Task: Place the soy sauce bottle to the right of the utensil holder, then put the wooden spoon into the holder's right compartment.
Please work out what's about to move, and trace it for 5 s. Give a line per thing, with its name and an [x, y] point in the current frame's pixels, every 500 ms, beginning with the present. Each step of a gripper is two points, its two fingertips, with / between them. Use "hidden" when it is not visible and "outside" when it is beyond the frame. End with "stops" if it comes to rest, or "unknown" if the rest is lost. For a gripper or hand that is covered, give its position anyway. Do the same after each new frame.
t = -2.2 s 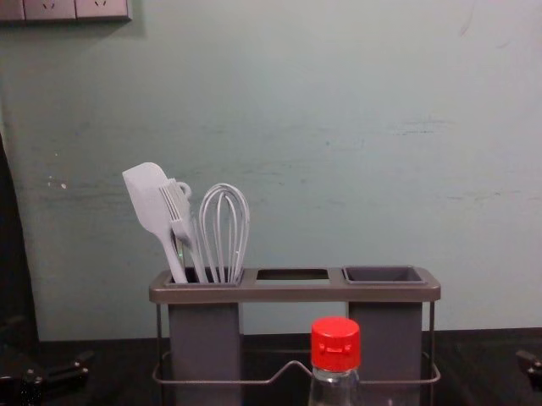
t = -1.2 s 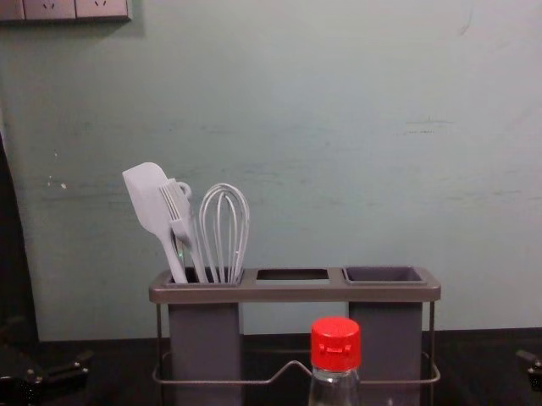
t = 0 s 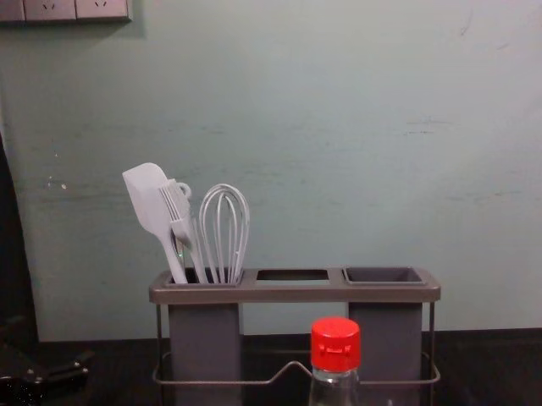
soy sauce bottle with red cap: [335, 396] [335, 396] [335, 396] [335, 396] [335, 396] [335, 396] [335, 396] [336, 395] [339, 390] [401, 370] hidden
right gripper: outside outside [419, 404]/[455, 343] [380, 401]/[424, 335] [329, 387]/[381, 325] [302, 376]/[355, 321] [288, 372]/[341, 323] [296, 363]/[335, 328] [304, 351]/[335, 325] [363, 316]/[397, 289] outside

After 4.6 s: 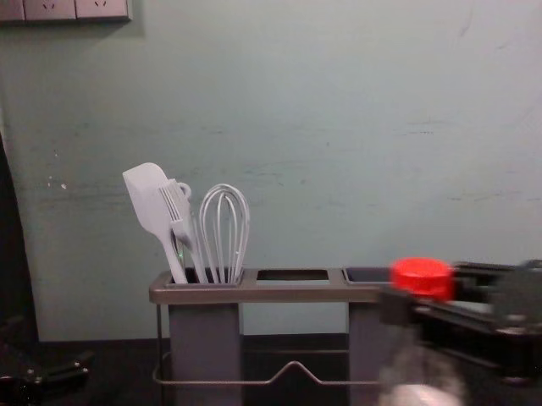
soy sauce bottle with red cap: [421, 364] hidden [535, 340] [510, 337] [486, 338] [480, 340] stops
right gripper: [382, 305]/[417, 278] outside [521, 260]/[540, 251] [491, 262]/[518, 254] [464, 268]/[493, 261] [456, 274]/[485, 266] [453, 274]/[483, 267] [450, 273]/[492, 259] [459, 244]/[510, 221] [482, 195]/[532, 166] [441, 325]/[496, 287]

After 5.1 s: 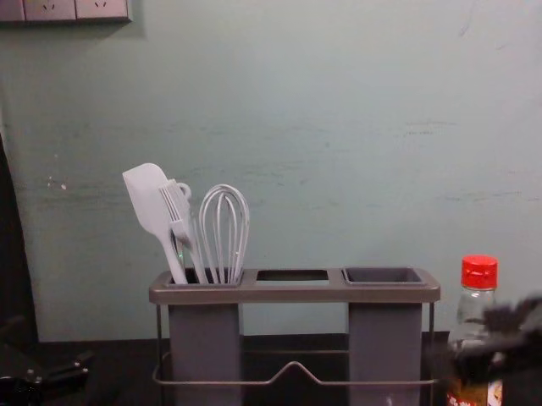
right gripper: [430, 359]/[486, 319] outside outside outside outside outside outside outside outside outside [371, 201]/[397, 186]

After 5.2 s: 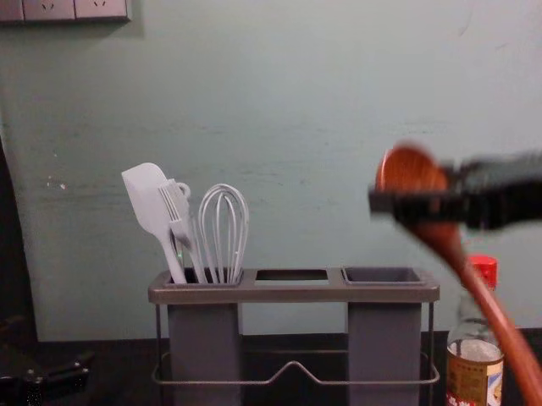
wooden spoon: [462, 267] [410, 123] [372, 129] [368, 142] [373, 157] [377, 172] [381, 191] [385, 211] [382, 230] [374, 250] [370, 262]
right gripper: [371, 201]/[397, 186] [344, 49]/[369, 44] [316, 72]/[339, 67] [316, 89]/[338, 83] [322, 104]/[345, 98] [329, 120]/[352, 113] [337, 138]/[360, 132] [345, 158]/[368, 151] [343, 179]/[365, 171] [334, 201]/[356, 192] [330, 216]/[352, 206]

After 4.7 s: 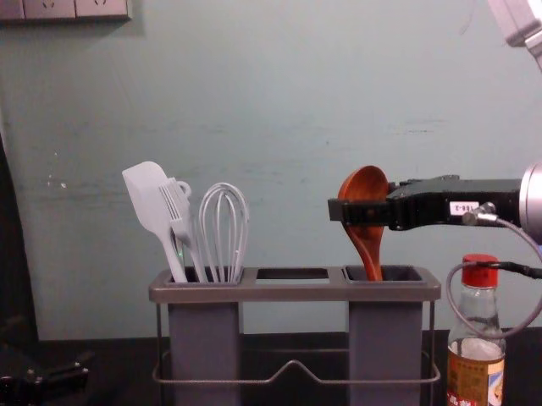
wooden spoon: [371, 257] [369, 265] [365, 270] [358, 271] stops
right gripper: [330, 210]/[352, 200] [330, 220]/[352, 210] [329, 227]/[356, 214] [327, 231]/[366, 211] [327, 230]/[366, 209] [372, 194]/[432, 173] [444, 216]/[503, 216] outside outside [495, 404]/[521, 381] [495, 404]/[521, 381]

